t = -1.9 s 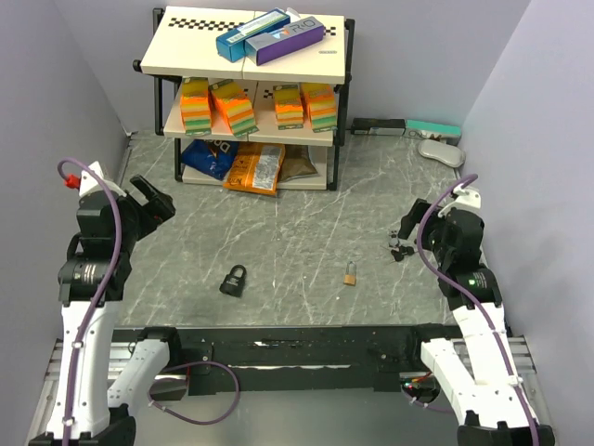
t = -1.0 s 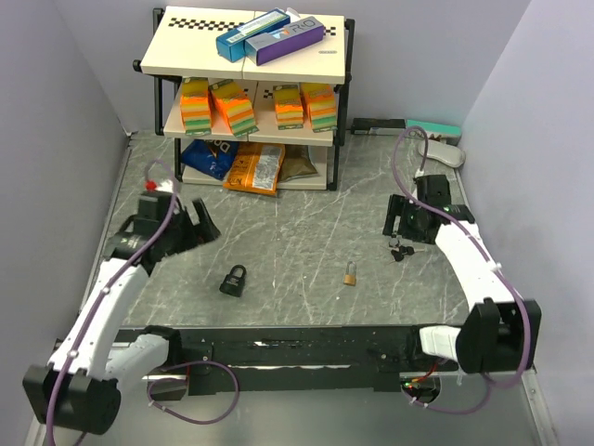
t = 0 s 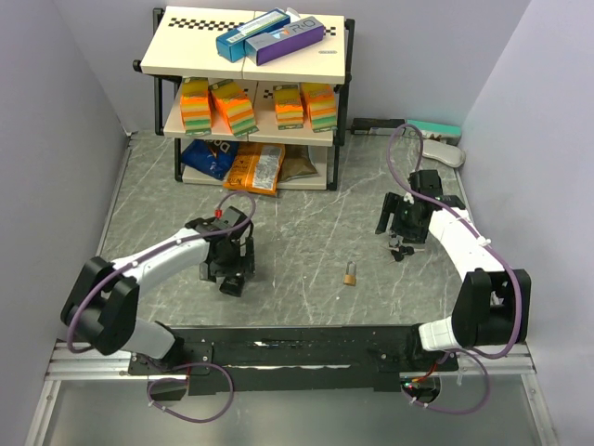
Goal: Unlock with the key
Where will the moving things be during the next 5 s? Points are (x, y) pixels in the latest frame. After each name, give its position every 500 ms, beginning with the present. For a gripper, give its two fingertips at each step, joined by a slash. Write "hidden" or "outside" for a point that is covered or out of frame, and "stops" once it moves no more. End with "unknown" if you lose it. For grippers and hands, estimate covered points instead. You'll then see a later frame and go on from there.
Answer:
black padlock: (233, 281) (232, 281) (228, 258) (228, 231) (228, 230) (228, 230) (228, 230) (228, 230) (228, 230) hidden hidden
key with figure keychain: (394, 238) (394, 238) (394, 238) (394, 238) (394, 238) (394, 238) (392, 239) (386, 236) (379, 216) (366, 196) (364, 190)
robot's left gripper: (216, 280)/(248, 277) (224, 282)/(243, 282) (221, 260)/(238, 256) (220, 235)/(238, 229) (210, 214)/(238, 203) (204, 213)/(231, 199) (212, 224)/(237, 211) (220, 222)/(242, 213) (275, 211)/(293, 210) (333, 203)/(348, 207) (356, 210)/(372, 220)
robot's right gripper: (378, 232)/(402, 240) (376, 232)/(401, 240) (374, 231)/(399, 240) (373, 232)/(398, 243) (374, 229)/(399, 238) (382, 231)/(405, 237) (384, 238)/(398, 242) (385, 239)/(387, 240) (375, 214)/(381, 216) (361, 195)/(366, 198) (360, 187)/(362, 191)

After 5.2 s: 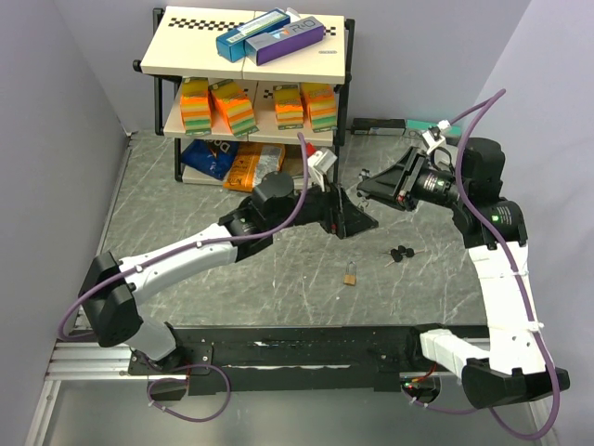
key with figure keychain: (364, 189) (362, 191) (351, 214) (336, 255) (328, 279) (332, 271) (333, 271) (327, 271) (326, 262) (333, 249) (339, 241)
robot's left gripper: (362, 212)/(377, 222) (368, 216)/(371, 218) (354, 229)/(354, 229) (336, 259)/(336, 259) (327, 275)/(327, 275) (328, 272)/(328, 272) (328, 270)/(328, 270) (328, 273)/(328, 273) (320, 251)/(331, 258) (309, 231)/(329, 223) (314, 236)/(330, 221)
robot's right gripper: (359, 186)/(362, 190) (358, 189)/(360, 193) (358, 198)/(361, 202) (353, 223)/(366, 225) (333, 257)/(338, 253) (325, 263)/(327, 260) (325, 261)/(326, 260) (326, 262)/(326, 262) (328, 254)/(328, 254) (338, 239)/(338, 239) (341, 235)/(341, 235)

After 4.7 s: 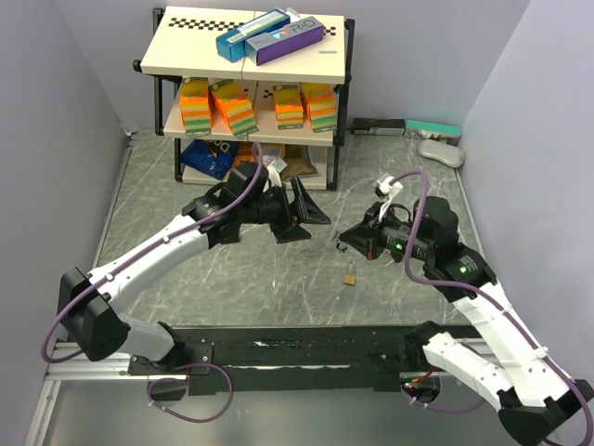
key with figure keychain: (340, 242) (339, 238) (337, 231) (336, 226) (334, 227) (331, 232) (327, 240) (327, 261) (323, 273) (327, 274) (328, 271)
robot's left gripper: (310, 235)/(329, 221) (316, 227)/(329, 216) (322, 216)/(327, 213) (332, 221)/(335, 221) (335, 217)/(336, 217) (335, 218)/(335, 218) (329, 236)/(329, 236) (324, 259)/(324, 259) (321, 266)/(321, 266) (322, 265)/(322, 265) (324, 261)/(324, 263)
robot's right gripper: (340, 235)/(340, 235) (338, 230)/(338, 230) (338, 209)/(338, 209) (338, 209)/(338, 209) (336, 210)/(336, 210) (336, 212)/(336, 212) (340, 222)/(344, 218) (333, 248)/(333, 246) (328, 259)/(328, 257) stops

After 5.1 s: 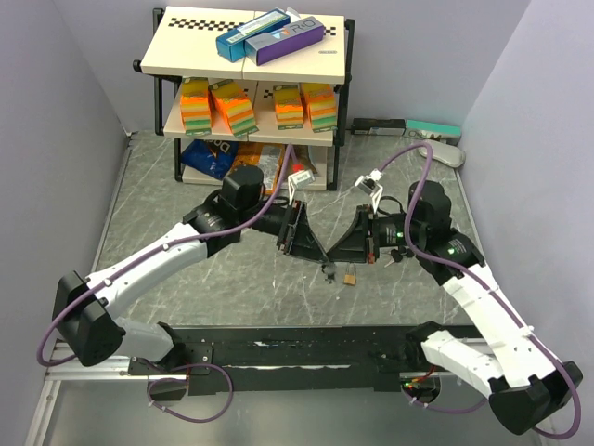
key with figure keychain: (329, 269) (330, 240) (328, 232) (327, 238) (327, 245) (326, 246) (326, 244) (326, 243) (327, 244) (331, 246) (351, 237)
robot's left gripper: (325, 255)/(328, 260) (317, 212)/(323, 215) (328, 206)/(331, 207) (332, 205)/(332, 205) (334, 211)/(334, 211) (333, 225)/(333, 225) (332, 228)/(332, 228) (334, 229)/(334, 229) (335, 228)/(335, 228) (335, 224)/(337, 226) (333, 219)/(352, 223)
robot's right gripper: (324, 256)/(324, 256) (329, 225)/(329, 225) (331, 217)/(331, 217) (330, 216)/(330, 216) (332, 225)/(333, 222) (330, 236)/(331, 233) (330, 236)/(331, 234) (330, 236)/(330, 235) (329, 236)/(329, 236) (329, 234)/(329, 234) (353, 221)/(353, 221)

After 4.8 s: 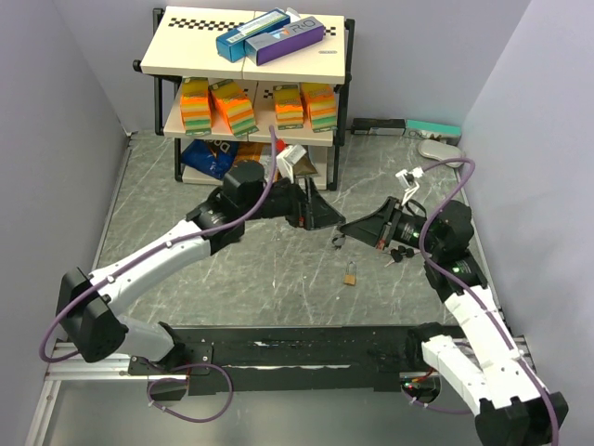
brass padlock: (350, 274) (350, 274) (350, 274) (350, 274) (350, 274) (341, 271) (325, 261) (321, 253) (322, 253) (321, 258) (321, 259)
key with figure keychain: (338, 238) (381, 237) (399, 238) (396, 242) (393, 244) (387, 246) (362, 259) (335, 275) (326, 275) stops
robot's left gripper: (329, 214)/(345, 219) (340, 241)/(365, 244) (341, 274)/(359, 278) (339, 279)/(354, 283) (343, 279)/(357, 284) (343, 279)/(351, 283) (314, 263)/(322, 262) (322, 256)/(330, 253) (323, 257)/(331, 254) (322, 262)/(330, 259) (322, 263)/(330, 260)
robot's right gripper: (341, 226)/(341, 226) (392, 214)/(392, 214) (403, 226)/(403, 226) (399, 226)/(399, 226) (396, 228)/(396, 228) (394, 229)/(394, 229) (372, 250)/(372, 250) (336, 266)/(336, 266) (329, 272)/(329, 272) stops

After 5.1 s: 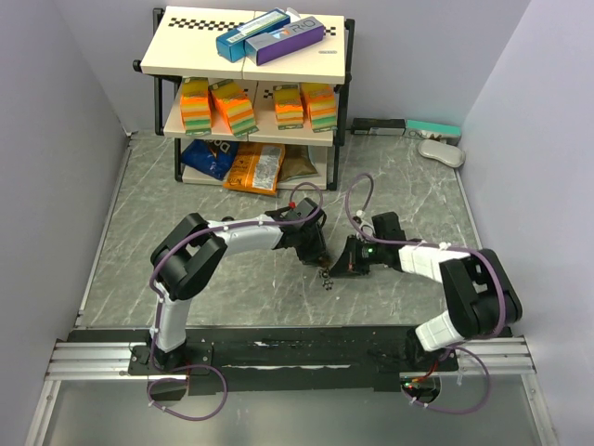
brass padlock: (321, 259) (322, 257) (323, 256) (323, 256) (324, 256) (325, 256) (327, 254) (328, 252) (328, 252) (325, 251) (313, 250)
robot's left gripper: (322, 263)/(330, 260) (323, 261)/(330, 258) (323, 261)/(331, 258) (323, 260)/(331, 257) (323, 261)/(331, 257) (324, 261)/(331, 257) (326, 258)/(333, 255) (327, 256)/(335, 252) (327, 255)/(334, 251) (328, 259)/(335, 256) (306, 255)/(315, 252)
robot's right gripper: (330, 273)/(330, 273) (333, 284)/(333, 284) (329, 274)/(329, 274) (331, 270)/(331, 270) (331, 270)/(331, 270) (330, 269)/(330, 269) (332, 266)/(332, 266) (332, 264)/(332, 264) (337, 258)/(337, 258) (341, 252)/(341, 252) (344, 261)/(346, 262)

